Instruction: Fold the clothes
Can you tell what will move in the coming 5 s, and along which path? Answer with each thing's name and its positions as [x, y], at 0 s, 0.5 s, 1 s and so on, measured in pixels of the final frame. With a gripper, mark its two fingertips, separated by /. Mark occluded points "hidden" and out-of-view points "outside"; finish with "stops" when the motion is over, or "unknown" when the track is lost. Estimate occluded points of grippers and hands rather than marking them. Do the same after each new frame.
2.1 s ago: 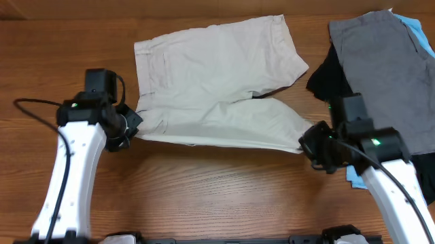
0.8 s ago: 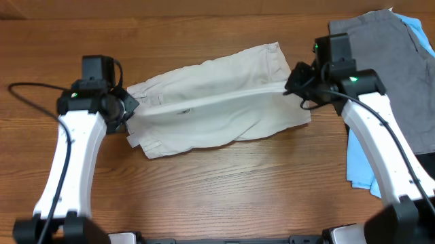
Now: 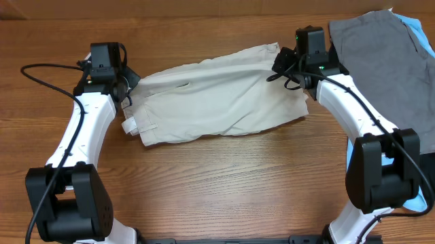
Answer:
robot's left gripper: [120, 85]/[125, 79] [102, 95]/[126, 74] [122, 89]/[139, 81] [141, 87]/[142, 87] [108, 79]/[127, 73] [152, 73]/[152, 73] [153, 84]/[153, 84] [152, 82]/[152, 82] [152, 81]/[152, 81] [138, 85]/[154, 82] [114, 99]/[129, 94]
robot's right gripper: [281, 60]/[282, 61] [285, 65]/[313, 77] [280, 70]/[295, 73] [268, 71]/[268, 71] [267, 75]/[267, 75] [267, 74]/[267, 74] [266, 71]/[266, 71] [262, 60]/[263, 60] [292, 64]/[294, 64] [284, 54]/[303, 60] [261, 72]/[283, 74]

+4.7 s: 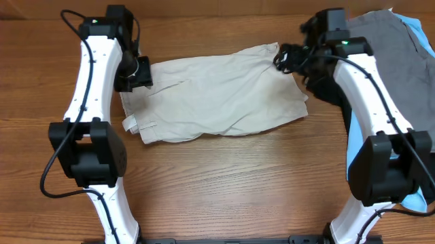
beige shorts: [216, 97] [216, 97] [216, 97] [216, 97] [216, 97] [216, 97] [216, 97] [217, 97] [217, 97] [200, 97] [182, 98]
robot's left gripper: [133, 91]/[150, 87] [103, 101]/[115, 95] [112, 112]/[128, 106] [125, 116]/[140, 110] [119, 114]/[133, 110] [114, 103]/[127, 101] [122, 107]/[138, 107] [119, 105]/[138, 105] [137, 104]/[155, 105] [150, 98]/[151, 98] [118, 106]/[119, 105]
robot's right gripper: [273, 63]/[298, 68] [271, 85]/[272, 85] [261, 85]/[281, 87] [265, 91]/[287, 93] [266, 93]/[289, 95] [266, 95]/[290, 97] [266, 95]/[291, 97] [266, 95]/[291, 97] [265, 95]/[290, 97] [266, 95]/[289, 97] [259, 73]/[266, 75]

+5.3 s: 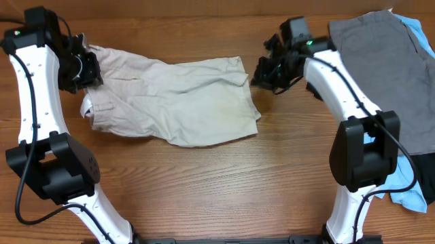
beige shorts: [172, 98] [174, 96] [186, 94] [207, 96] [210, 98] [211, 99] [211, 99] [211, 99] [214, 98] [217, 98] [204, 94]
robot's left gripper: [99, 83]/[101, 82] [108, 71]/[110, 71] [159, 62]/[160, 62] [215, 78]/[218, 79] [208, 83]/[234, 85] [208, 52]/[241, 61] [204, 79]/[232, 86] [224, 84]/[224, 84] [243, 91]/[244, 91] [237, 98]/[262, 109] [235, 96]/[252, 113]
robot's right gripper: [250, 84]/[250, 84] [235, 104]/[235, 104] [233, 105]/[233, 105] [232, 104]/[232, 104] [282, 42]/[288, 50] [300, 49]/[310, 61] [300, 55]/[312, 67] [300, 56]/[313, 68] [301, 56]/[313, 69] stops

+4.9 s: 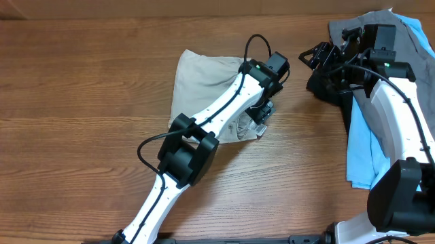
beige shorts: [216, 98] [156, 78] [92, 67] [91, 67] [90, 66] [90, 66] [83, 57] [80, 54] stops
robot's left gripper: [240, 99]/[257, 116] [177, 76]/[198, 87] [109, 55]/[137, 65] [82, 55]/[118, 52] [54, 87]/[84, 68] [79, 114]/[106, 100] [62, 99]/[91, 87] [54, 93]/[84, 83] [50, 86]/[85, 79] [110, 59]/[145, 58] [130, 58]/[165, 60]
robot's right gripper: [300, 57]/[314, 71] [300, 59]/[313, 73] [301, 59]/[315, 73] [300, 60]/[315, 75] [300, 68]/[318, 83] [300, 67]/[319, 82] [300, 67]/[319, 82] [300, 67]/[319, 81] [299, 66]/[322, 82] [329, 58]/[366, 70] [344, 91]/[386, 102]

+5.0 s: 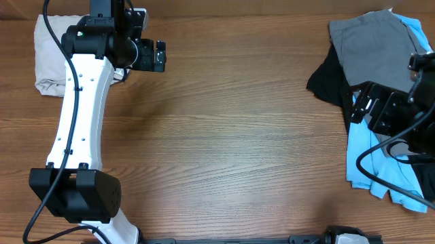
robot's left gripper: [130, 58]/[165, 60] [130, 58]/[165, 60] [130, 58]/[165, 60] [130, 58]/[165, 60] [130, 58]/[165, 60] [130, 58]/[165, 60] [130, 58]/[165, 60] [111, 22]/[153, 27] [111, 108]/[150, 112] [121, 143]/[156, 145] [118, 142]/[154, 145]
robot's right gripper: [344, 91]/[386, 102] [344, 69]/[386, 76] [316, 110]/[356, 103] [309, 132]/[345, 125] [307, 139]/[341, 135] stops

